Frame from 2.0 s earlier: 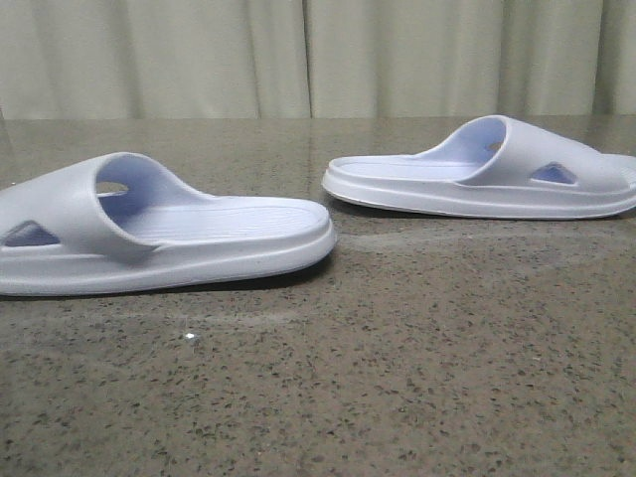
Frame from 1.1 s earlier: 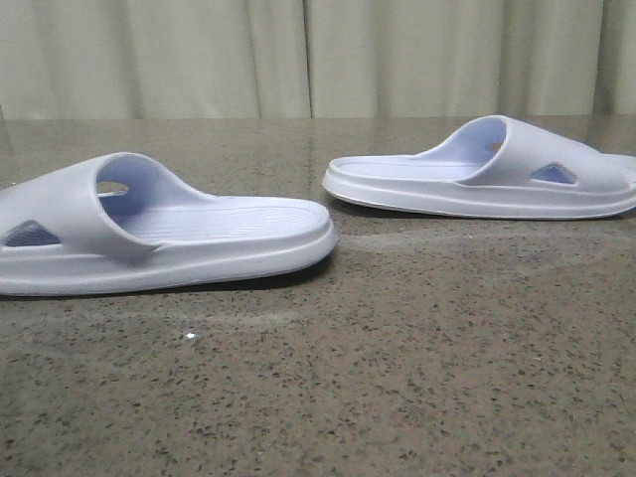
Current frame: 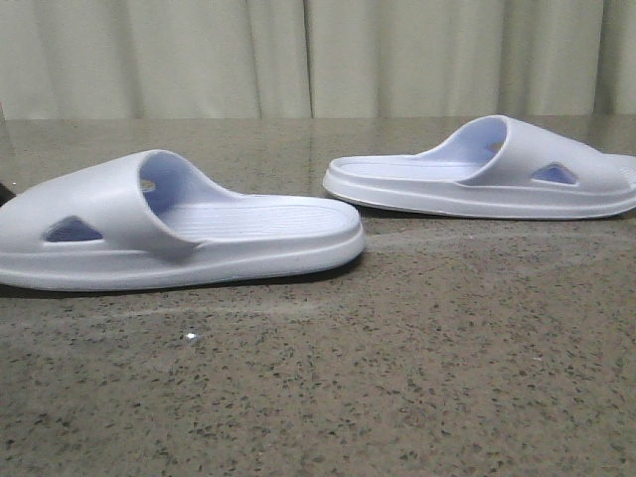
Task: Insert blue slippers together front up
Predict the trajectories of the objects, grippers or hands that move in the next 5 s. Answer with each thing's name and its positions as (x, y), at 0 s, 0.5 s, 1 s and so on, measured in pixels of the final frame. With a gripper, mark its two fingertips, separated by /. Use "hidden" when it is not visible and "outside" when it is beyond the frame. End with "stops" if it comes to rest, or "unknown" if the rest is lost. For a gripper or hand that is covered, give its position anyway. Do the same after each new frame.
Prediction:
pale blue slipper: (167, 231) (159, 199) (156, 152) (171, 67) (173, 72) (172, 76) (171, 78) stops
pale blue slipper: (489, 177) (489, 177) (489, 177) (489, 177) (489, 177) (489, 177) (489, 177) (489, 177) (489, 177) (486, 175) (475, 169)
right gripper: outside outside outside outside outside outside outside outside (616, 49)/(614, 137) (588, 75)/(597, 157) (561, 83)/(588, 167)

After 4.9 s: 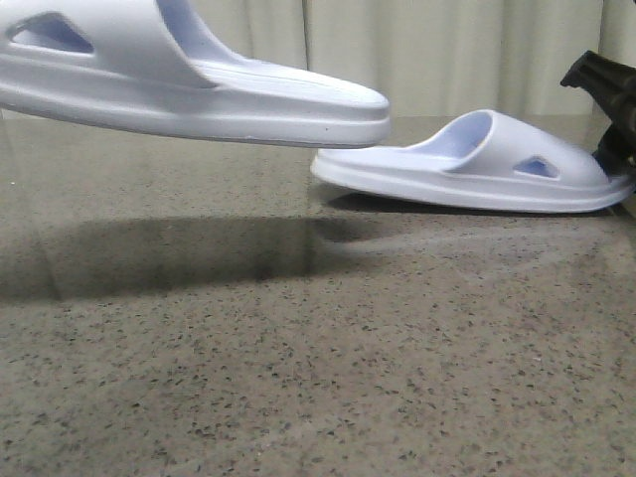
pale blue slipper: (169, 81) (171, 77) (173, 72) (175, 68) (193, 58) (227, 40) (304, 6) (284, 18) (266, 27) (291, 18) (291, 69)
pale blue slipper: (475, 169) hidden hidden hidden hidden (333, 2) hidden hidden (388, 1) hidden hidden

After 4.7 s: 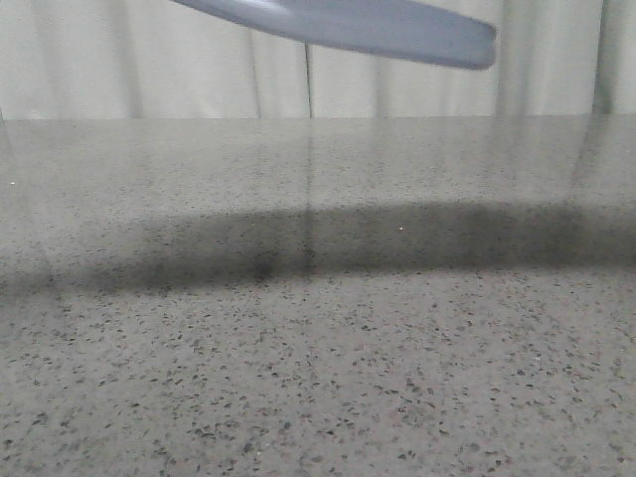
pale blue slipper: (308, 12) (279, 108) (267, 177) (269, 189) (267, 207) (266, 217) stops
pale blue slipper: hidden hidden (435, 137) (433, 145) (423, 155) (417, 159) stops
left gripper: outside outside (136, 118)/(98, 144) (140, 139)/(99, 167) (134, 139)/(82, 197) (84, 79)/(29, 154) outside outside outside outside outside

